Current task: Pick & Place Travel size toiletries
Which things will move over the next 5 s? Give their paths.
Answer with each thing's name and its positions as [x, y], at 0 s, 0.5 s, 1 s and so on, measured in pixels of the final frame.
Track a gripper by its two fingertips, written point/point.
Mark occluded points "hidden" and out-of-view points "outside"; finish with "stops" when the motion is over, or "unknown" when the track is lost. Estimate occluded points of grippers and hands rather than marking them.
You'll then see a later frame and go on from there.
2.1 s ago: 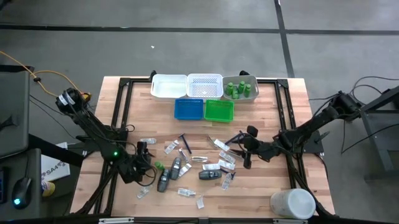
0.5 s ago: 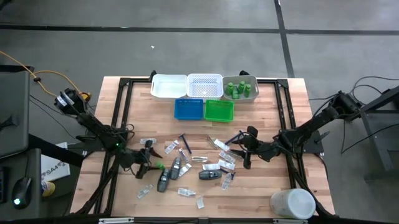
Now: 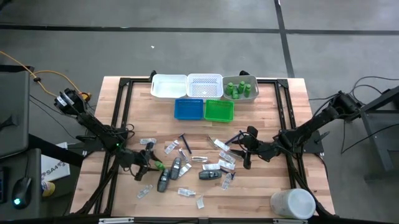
small green bottle: [159, 166] [160, 166] [170, 158] [180, 150] [191, 142] [200, 142] [210, 142] [213, 142] [214, 142] [214, 139] [218, 127]
robot's left gripper: [162, 164]/[160, 171] [162, 166]/[161, 168] [172, 160]/[171, 162] [183, 147]/[183, 150] [196, 139]/[196, 141] [211, 140]/[211, 143] [215, 140]/[215, 142] [217, 140]/[217, 142] [217, 140]/[217, 142] [217, 140]/[217, 143] [209, 125]/[210, 136]
robot's right gripper: [230, 149]/[232, 143] [230, 152]/[230, 145] [228, 145]/[229, 139] [226, 140]/[227, 134] [223, 141]/[224, 134] [216, 143]/[217, 135] [214, 147]/[214, 139] [214, 146]/[214, 139] [213, 145]/[213, 137] [212, 145]/[212, 141] [213, 129]/[214, 125]

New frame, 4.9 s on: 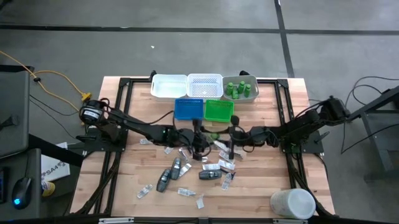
small green bottle: [214, 136] [229, 103] [238, 91] stops
robot's left gripper: [213, 131]/[213, 141] [192, 119]/[194, 127] [182, 115]/[184, 123] [183, 117]/[185, 125] [183, 117]/[185, 125] [184, 119]/[185, 127] [184, 122]/[185, 129] [171, 130]/[174, 136] [173, 148]/[177, 152] [176, 152]/[182, 157] [176, 153]/[181, 157]
robot's right gripper: [213, 137]/[213, 133] [228, 93]/[231, 91] [237, 86]/[240, 85] [238, 86]/[241, 86] [235, 86]/[242, 86] [225, 103]/[231, 98] [224, 146]/[224, 137] [228, 156]/[228, 148] [234, 165]/[233, 156] [237, 171]/[236, 162] [238, 171]/[237, 162]

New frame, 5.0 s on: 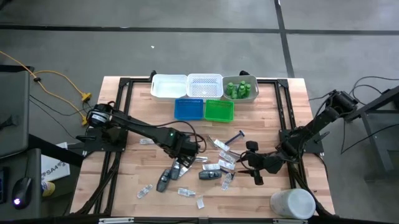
dark grey bottle: [176, 169] [176, 169] [176, 169] [176, 169] [176, 169] [176, 170] [177, 170] hidden hidden [206, 86] [207, 88]
robot's left gripper: [176, 153]/[181, 157] [180, 155]/[187, 161] [180, 160]/[189, 164] [173, 161]/[182, 164] [172, 162]/[181, 165] [172, 164]/[179, 167] [177, 162]/[184, 165] [200, 125]/[205, 130] [208, 78]/[214, 82] [211, 74]/[216, 77] [212, 75]/[218, 80]
robot's right gripper: [238, 171]/[237, 162] [239, 174]/[237, 165] [246, 175]/[244, 166] [249, 176]/[247, 167] [250, 176]/[247, 168] [250, 177]/[247, 168] [250, 177]/[247, 168] [248, 174]/[245, 165] [238, 159]/[239, 150] [237, 154]/[238, 145] [237, 154]/[238, 145]

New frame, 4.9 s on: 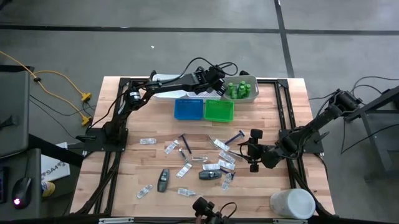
robot's left gripper: [212, 75]/[218, 80] [212, 75]/[218, 80] [213, 75]/[220, 81] [208, 72]/[216, 79] [185, 114]/[192, 122] [173, 147]/[182, 154] [160, 162]/[169, 168] [161, 169]/[172, 175] [158, 173]/[169, 179] [160, 176]/[167, 180] [182, 134]/[188, 140]
robot's right gripper: [237, 154]/[238, 145] [237, 154]/[238, 145] [237, 154]/[238, 146] [238, 156]/[239, 148] [239, 160]/[239, 151] [240, 163]/[240, 154] stops

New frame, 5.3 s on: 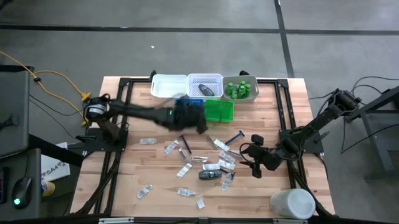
dark grey bottle: [210, 175] [210, 175] [210, 175] [210, 175] [210, 175] [210, 175] [210, 175] [210, 174] [207, 171] [207, 150] [210, 117]
robot's left gripper: [198, 104]/[203, 110] [202, 74]/[207, 79] [199, 76]/[204, 81] [198, 75]/[204, 81] [192, 83]/[195, 88] [175, 105]/[178, 111] [164, 119]/[167, 126] [162, 128]/[164, 135] stops
robot's right gripper: [239, 162]/[240, 153] [236, 155]/[238, 147] [235, 151]/[237, 143] [234, 153]/[235, 145] [230, 160]/[230, 151] [220, 173]/[219, 162] [215, 179]/[213, 166] [214, 179]/[213, 169] [213, 178]/[212, 170] [212, 157]/[212, 149] [218, 97]/[218, 91]

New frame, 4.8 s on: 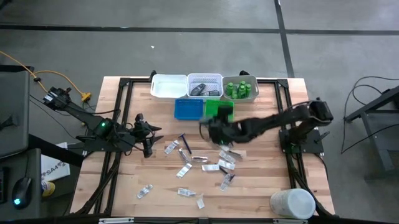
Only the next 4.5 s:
dark grey bottle: [210, 123] [210, 108] [210, 93] [210, 87] stops
robot's right gripper: [214, 122]/[215, 114] [223, 82]/[219, 77] [223, 81]/[217, 77] [222, 80]/[217, 73] [224, 94]/[227, 85] [224, 131]/[229, 121] [224, 144]/[231, 136] [234, 144]/[242, 138] [239, 140]/[237, 130] [239, 138]/[237, 131]

